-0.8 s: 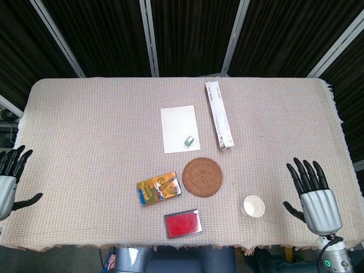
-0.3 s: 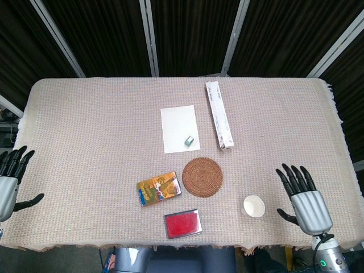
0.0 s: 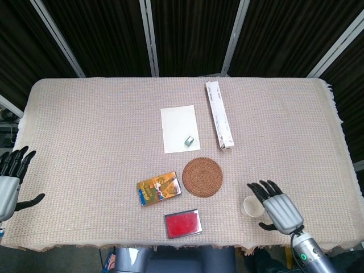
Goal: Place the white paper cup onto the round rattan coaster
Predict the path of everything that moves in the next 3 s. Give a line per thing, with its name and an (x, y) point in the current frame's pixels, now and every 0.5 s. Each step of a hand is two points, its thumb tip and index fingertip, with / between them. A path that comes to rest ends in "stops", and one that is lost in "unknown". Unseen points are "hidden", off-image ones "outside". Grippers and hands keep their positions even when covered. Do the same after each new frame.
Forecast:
white paper cup: (253, 206) (253, 206) (250, 205) (230, 185) (215, 173) stops
left robot hand: (44, 195)/(35, 151) (41, 194)/(30, 151) (42, 195)/(31, 151) (40, 191)/(29, 148) stops
right robot hand: (259, 224)/(247, 184) (249, 221)/(234, 187) (249, 214)/(238, 189) (229, 194)/(217, 170) (214, 182)/(203, 159) (212, 186)/(198, 157) (213, 190)/(197, 154)

